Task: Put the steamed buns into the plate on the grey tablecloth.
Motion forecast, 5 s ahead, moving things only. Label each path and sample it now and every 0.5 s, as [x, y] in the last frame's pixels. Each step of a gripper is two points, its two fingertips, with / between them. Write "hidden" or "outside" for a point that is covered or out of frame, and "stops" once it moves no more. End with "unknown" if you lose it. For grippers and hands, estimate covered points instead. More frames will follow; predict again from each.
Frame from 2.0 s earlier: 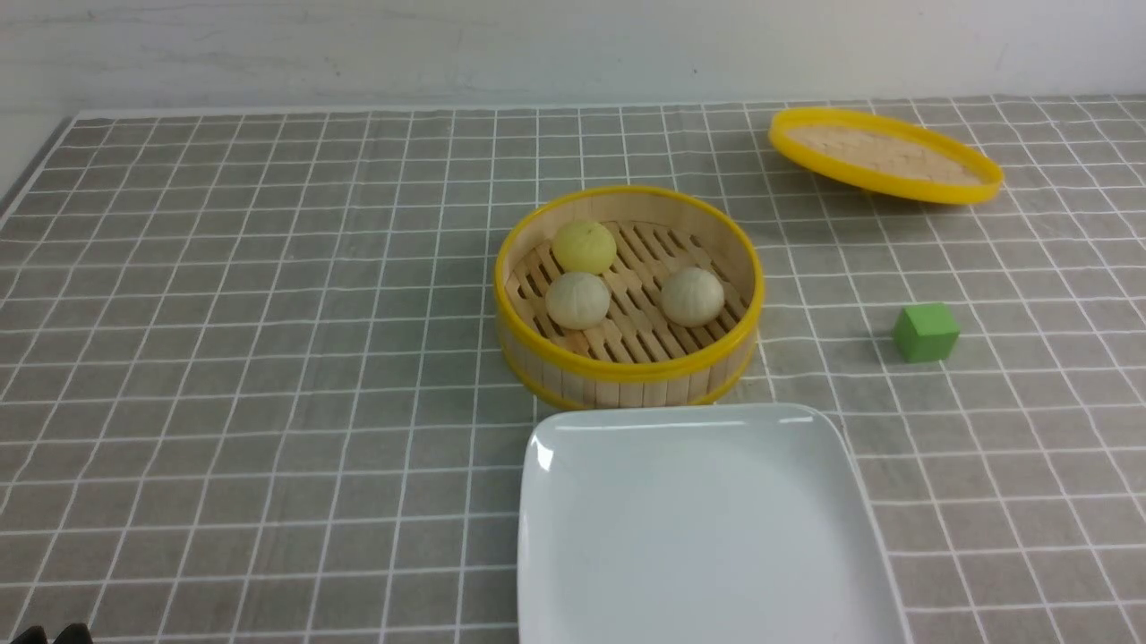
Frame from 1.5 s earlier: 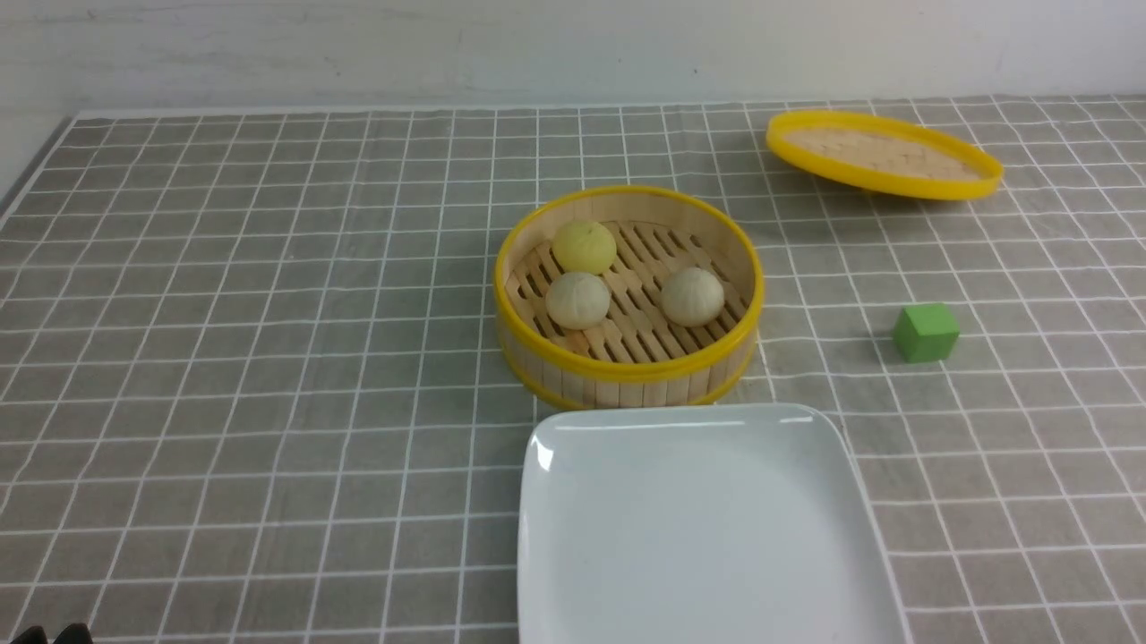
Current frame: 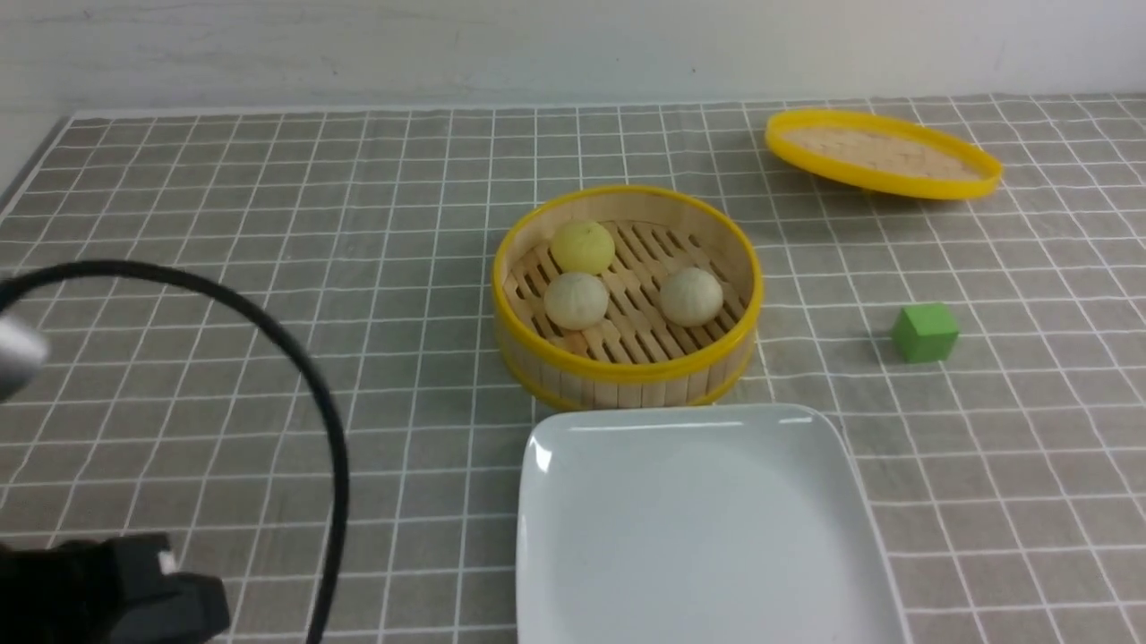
white steamed bun: [691, 295] [691, 295] [691, 295] [709, 319] [800, 440] [757, 556] stops
white steamed bun: [577, 299] [577, 299] [577, 299] [577, 299] [577, 299] [577, 299] [577, 299] [577, 299] [574, 351] [569, 439] [564, 526]
robot's left gripper: [204, 600]/[204, 600] [261, 619]/[261, 619] [258, 608]/[263, 606] [247, 577]/[254, 574] [216, 583]/[229, 579] [213, 519]/[235, 512] [311, 350]/[361, 336] [560, 252]/[603, 251] [549, 283]/[572, 284] [542, 178]/[546, 178] [560, 492]/[566, 494]
robot's right gripper: outside [870, 411]/[886, 406] [693, 261]/[729, 246] [701, 275]/[704, 274] [801, 408]/[806, 407] [738, 540]/[775, 527] [942, 412]/[946, 410] [1083, 602]/[1084, 602] [1048, 576]/[1050, 576] stops

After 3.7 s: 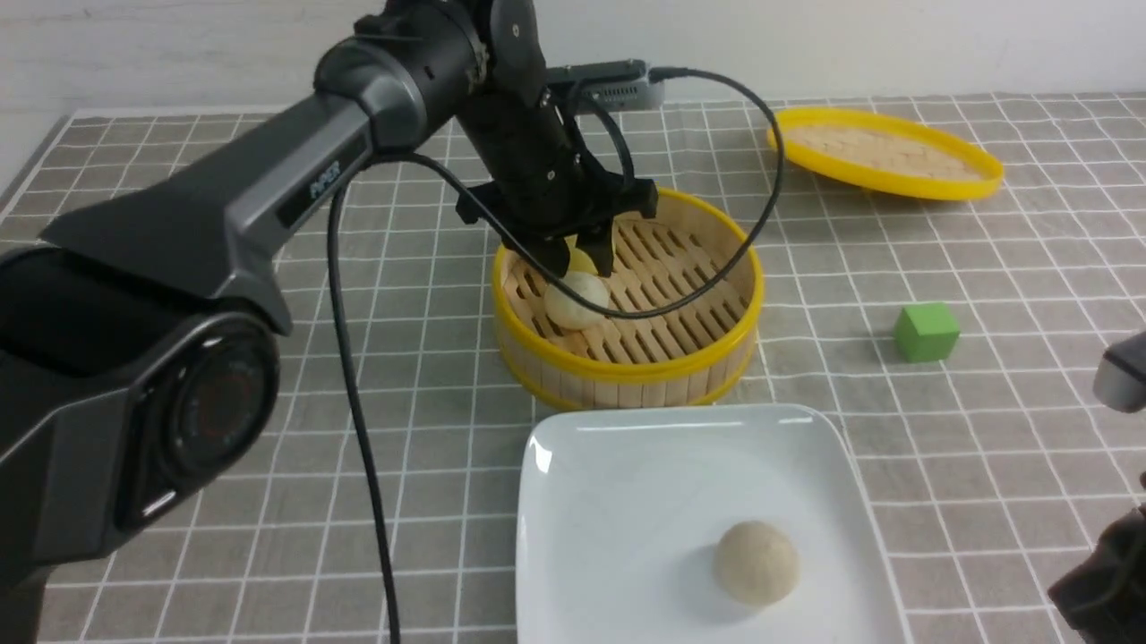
white steamed bun: [577, 299] [572, 386] [567, 474] [572, 533] [591, 552] [610, 571] stops
yellow steamed bun: [584, 247] [584, 247] [584, 247] [584, 247] [584, 247] [584, 247] [590, 240] [637, 163] [661, 299] [657, 486] [661, 494]
robot's left gripper: [569, 264]/[610, 264] [553, 291]/[556, 291] [520, 211]/[524, 212] [595, 534]/[606, 537] [560, 358]/[635, 382] [539, 222]/[605, 216] [571, 252]/[609, 250] [594, 28]/[598, 27] [624, 422]/[627, 423] [654, 474]/[671, 480] [651, 402]/[733, 427]
robot's right gripper: [1072, 606]/[1072, 606] [1047, 574]/[1049, 573] [1047, 577]/[1049, 576] [1046, 578]/[1050, 576] [1045, 579]/[1050, 576] [1042, 578]/[1050, 573] [1040, 578]/[1049, 572] [1038, 581]/[1050, 574] outside outside outside

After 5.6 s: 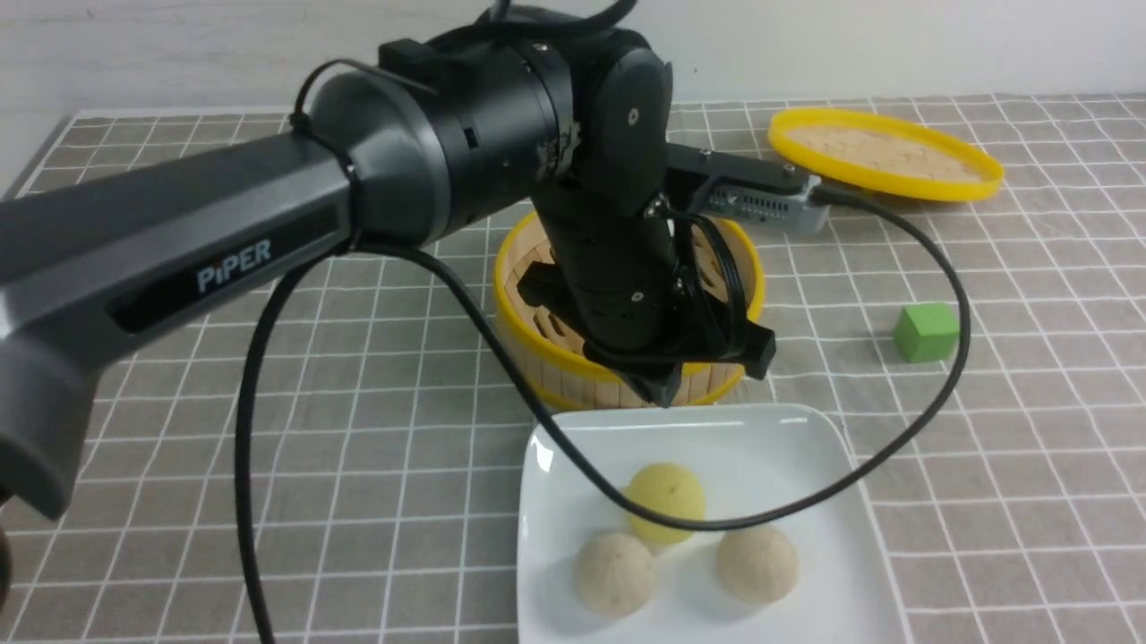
robot's left gripper: [662, 388]/[673, 392] [652, 381]/[653, 381] [647, 377]/[647, 377] [529, 203]/[529, 203] [164, 373]/[164, 373] [155, 460]/[157, 460] [118, 495]/[123, 496] [170, 533]/[176, 535] [42, 598]/[53, 598] outside outside

